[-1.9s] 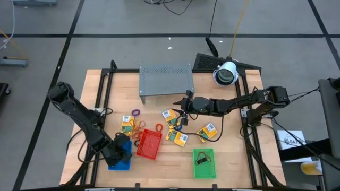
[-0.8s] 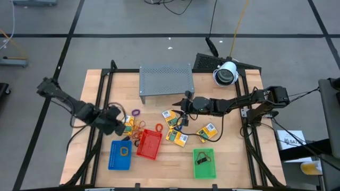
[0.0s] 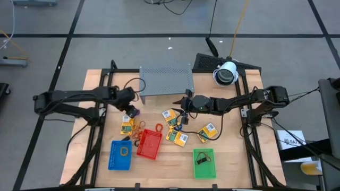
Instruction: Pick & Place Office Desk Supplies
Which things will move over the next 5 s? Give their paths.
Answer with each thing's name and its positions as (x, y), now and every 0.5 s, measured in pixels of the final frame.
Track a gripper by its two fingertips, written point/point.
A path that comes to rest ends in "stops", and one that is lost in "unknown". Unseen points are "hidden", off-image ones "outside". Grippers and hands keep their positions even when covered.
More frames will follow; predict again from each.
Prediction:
robot's left gripper: (130, 108)/(134, 111) (131, 110)/(135, 113) (128, 110)/(131, 113) (129, 110)/(133, 113) (130, 109)/(134, 112) (132, 113)/(136, 115) (129, 114)/(133, 116) (135, 117)/(135, 117) (139, 117)/(139, 117) (118, 138)/(118, 138) (118, 152)/(118, 152)

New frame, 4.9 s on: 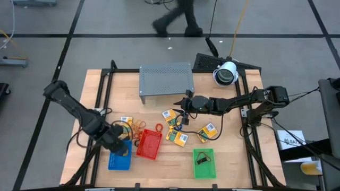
robot's left gripper: (115, 150)/(116, 150) (115, 150)/(119, 153) (118, 147)/(124, 151) (133, 126)/(138, 131) (144, 110)/(148, 114) (152, 112)/(156, 117) (156, 118)/(160, 123) (156, 123)/(160, 128) (153, 122)/(157, 127) (154, 124)/(155, 124) (166, 123)/(166, 123)
robot's right gripper: (172, 108)/(173, 104) (172, 108)/(173, 104) (172, 108)/(173, 104) (177, 107)/(178, 102) (180, 108)/(181, 104) stops

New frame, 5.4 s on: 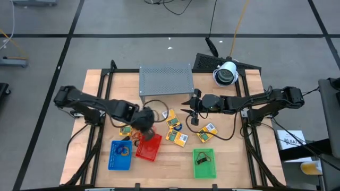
red hair tie: (152, 129) hidden hidden hidden (119, 155) stops
robot's left gripper: (148, 128)/(148, 129) (122, 143)/(122, 143) (119, 149)/(120, 150) (116, 148)/(118, 150) (116, 147)/(119, 150) (126, 136)/(130, 139) (132, 132)/(135, 135) (133, 127)/(137, 129) (136, 130)/(140, 131) (135, 131)/(139, 132) (134, 134)/(138, 135)

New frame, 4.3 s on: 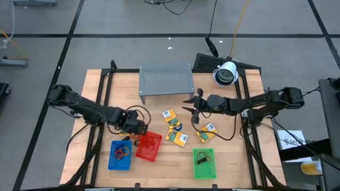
orange-red hair tie: (140, 135) hidden hidden hidden hidden hidden hidden hidden (139, 134) (125, 141) (122, 152)
robot's left gripper: (135, 130)/(139, 131) (134, 133)/(138, 134) (134, 135)/(138, 136) (137, 135)/(141, 135) (136, 135)/(141, 136) (140, 136)/(141, 136) (141, 134)/(141, 134) (142, 131)/(142, 131) (139, 126)/(140, 126) (123, 139)/(123, 139) (113, 150)/(113, 150)

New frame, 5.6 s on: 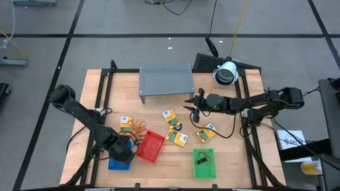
orange-red hair tie: (123, 161) hidden hidden hidden (123, 155) (123, 155) (123, 154) (123, 153) hidden hidden (123, 152)
robot's left gripper: (120, 160)/(120, 160) (118, 158)/(120, 159) (116, 157)/(122, 159) (117, 156)/(123, 158) (120, 155)/(126, 157) (120, 154)/(126, 156) (121, 154)/(127, 156) (126, 149)/(131, 152) (126, 148)/(129, 153) (134, 137)/(137, 143) (144, 124)/(147, 130)
robot's right gripper: (183, 106)/(184, 101) (183, 106)/(184, 101) (183, 106)/(184, 101) (183, 106)/(184, 101) (183, 106)/(184, 101) (183, 106)/(184, 101) (181, 107)/(182, 102) (179, 124)/(177, 119) (179, 127)/(176, 122) (178, 126)/(176, 121) (176, 126)/(174, 121)

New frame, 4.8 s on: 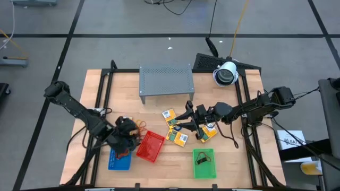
robot's left gripper: (139, 128)/(142, 134) (150, 115)/(154, 121) (153, 110)/(157, 116) (157, 109)/(160, 114) stops
robot's right gripper: (177, 124)/(175, 119) (175, 128)/(174, 123) (177, 128)/(176, 123) (183, 132)/(181, 128) (180, 134)/(178, 130) (180, 134)/(178, 131) (180, 129)/(179, 125) (179, 130)/(178, 126) (180, 132)/(178, 128) (180, 134)/(178, 130) (179, 131)/(179, 131)

